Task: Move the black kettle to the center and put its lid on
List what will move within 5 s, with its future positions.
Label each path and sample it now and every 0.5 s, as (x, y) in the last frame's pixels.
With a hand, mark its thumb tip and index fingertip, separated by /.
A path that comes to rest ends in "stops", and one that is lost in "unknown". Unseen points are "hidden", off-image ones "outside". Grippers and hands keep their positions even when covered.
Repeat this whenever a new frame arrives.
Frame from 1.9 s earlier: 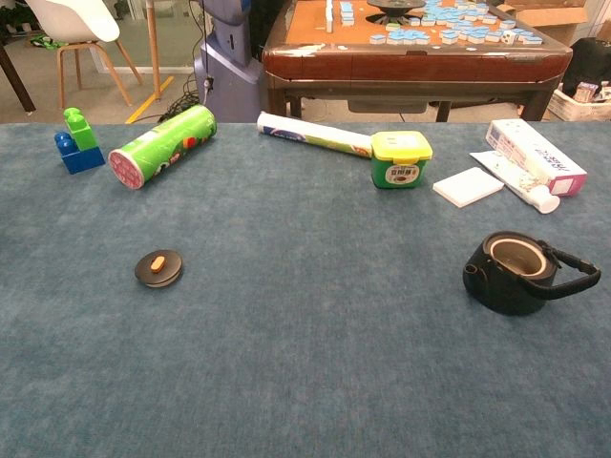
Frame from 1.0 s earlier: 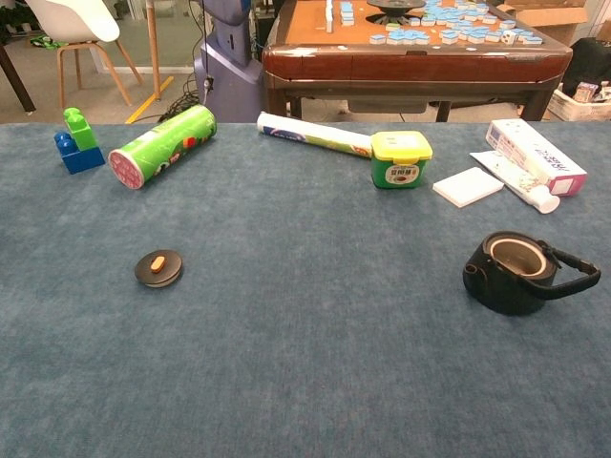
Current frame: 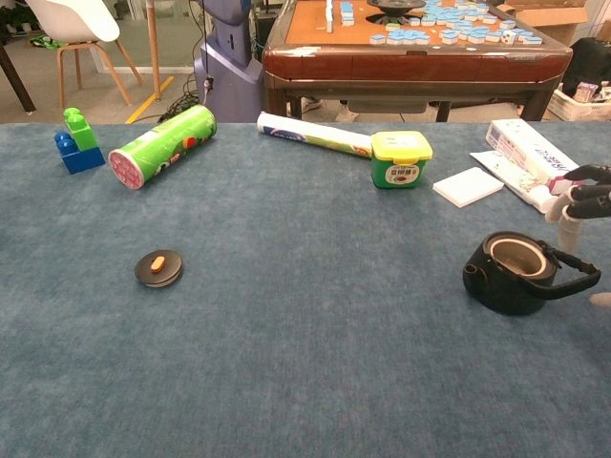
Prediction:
black kettle: (518, 273) (514, 269) (512, 266) (426, 247) (347, 231) (307, 231) (299, 236) stops
left robot hand: outside outside outside outside outside outside outside outside outside (32, 245)/(90, 177) (84, 257)/(121, 206)
right robot hand: (591, 300)/(568, 251) (560, 276)/(545, 259) (538, 251)/(531, 237) (440, 209)/(435, 200) (349, 177)/(349, 171) (300, 178)/(305, 172) (288, 196)/(270, 148) (341, 190)/(311, 108) (505, 140)/(476, 33) outside outside

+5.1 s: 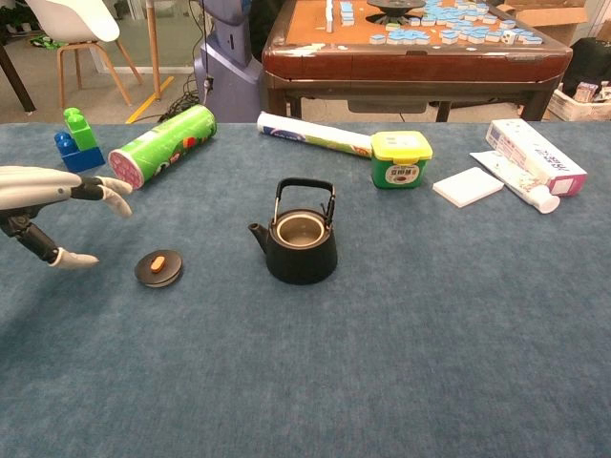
round black lid with orange knob: (158, 268) (158, 268) (158, 268) (158, 268) (158, 268) (159, 268) (162, 269) (162, 266) (158, 250) (196, 197) (255, 194)
left robot hand: (96, 260)/(129, 214) (145, 277)/(167, 236) (137, 284)/(168, 244) (139, 285)/(168, 248) (137, 287)/(165, 251) (142, 287)/(167, 252) (150, 288)/(172, 252) (148, 285)/(173, 249) (144, 268)/(170, 234) (183, 217)/(210, 181) (242, 215)/(266, 177)

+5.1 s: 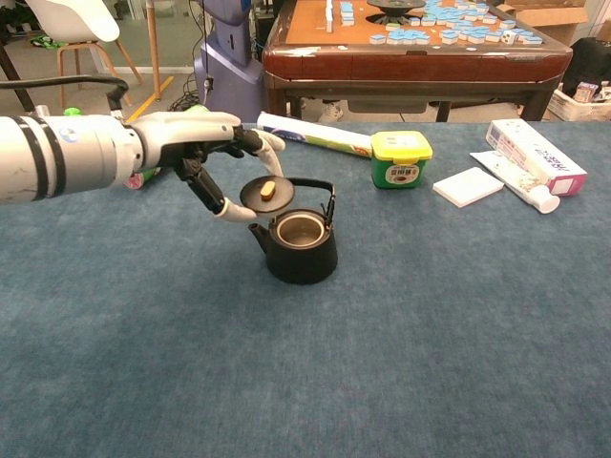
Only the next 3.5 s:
round black lid with orange knob: (267, 195) (293, 199) (300, 212) (300, 225) stops
left robot hand: (255, 216)/(278, 177) (282, 219)/(301, 182) (289, 231)/(308, 194) (289, 234)/(312, 194) (282, 230)/(311, 179) (248, 213)/(280, 155) (181, 180)/(212, 120) outside

